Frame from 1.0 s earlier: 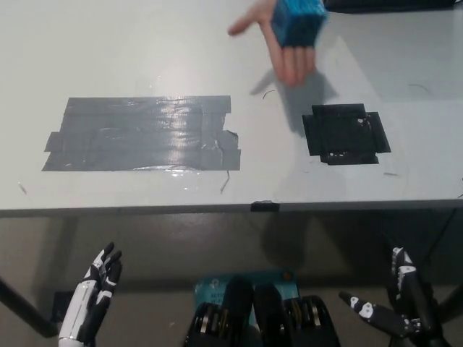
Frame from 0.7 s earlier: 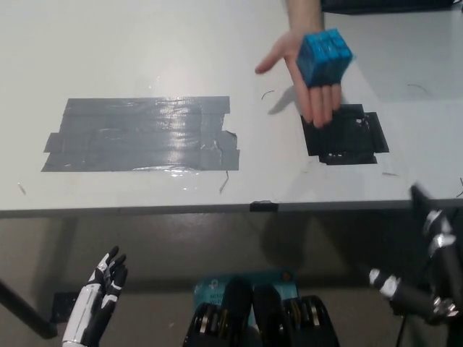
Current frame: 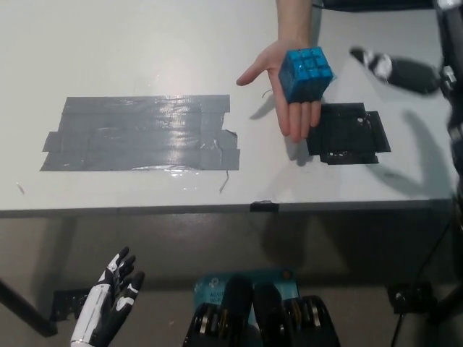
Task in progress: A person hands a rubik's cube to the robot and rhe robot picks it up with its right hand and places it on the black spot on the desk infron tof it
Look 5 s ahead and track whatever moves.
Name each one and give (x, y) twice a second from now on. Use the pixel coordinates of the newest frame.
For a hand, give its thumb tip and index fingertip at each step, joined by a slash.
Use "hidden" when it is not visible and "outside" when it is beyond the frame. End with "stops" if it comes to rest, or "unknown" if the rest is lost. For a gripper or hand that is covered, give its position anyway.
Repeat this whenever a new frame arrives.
blue rubik's cube: (305, 74) (305, 72) (302, 64) (301, 66) (302, 73) (302, 79) (298, 84) (315, 94) (326, 42) hidden (369, 119)
human hand: (237, 83)/(286, 135) (236, 81)/(285, 133) (232, 74)/(281, 126) (231, 75)/(280, 128) (232, 77)/(281, 132) (233, 80)/(283, 134) (229, 82)/(279, 136) (248, 93)/(300, 147) (248, 62)/(288, 116) outside outside
left robot hand: (142, 273)/(127, 248) (149, 274)/(132, 244) (153, 276)/(136, 242) (154, 278)/(138, 242) (152, 276)/(138, 240) (149, 272)/(139, 235) (148, 269)/(140, 233) (150, 260)/(143, 223) (147, 260)/(143, 223) stops
right robot hand: (352, 51)/(427, 0) (296, 38)/(336, 0) (275, 64)/(298, 0) (273, 69)/(293, 4) (271, 79)/(288, 25) (276, 90)/(285, 49) (279, 94)/(281, 60) (292, 103)/(297, 74) (304, 54)/(313, 1) outside (347, 118)/(360, 93)

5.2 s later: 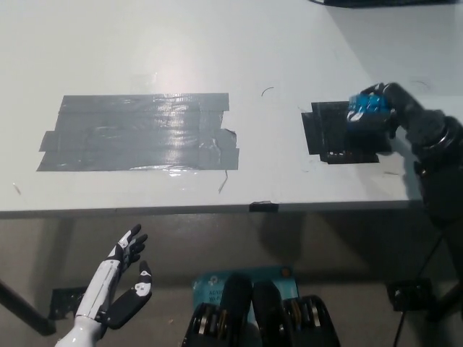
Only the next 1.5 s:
blue rubik's cube: (369, 119) (353, 115) (349, 108) (349, 108)
left robot hand: (143, 262)/(140, 225) (143, 260)/(140, 224) (146, 256)/(140, 221) (150, 251)/(141, 216)
right robot hand: (347, 118)/(360, 93) (336, 104)/(360, 58) (347, 45)/(385, 11) (364, 1)/(412, 0)

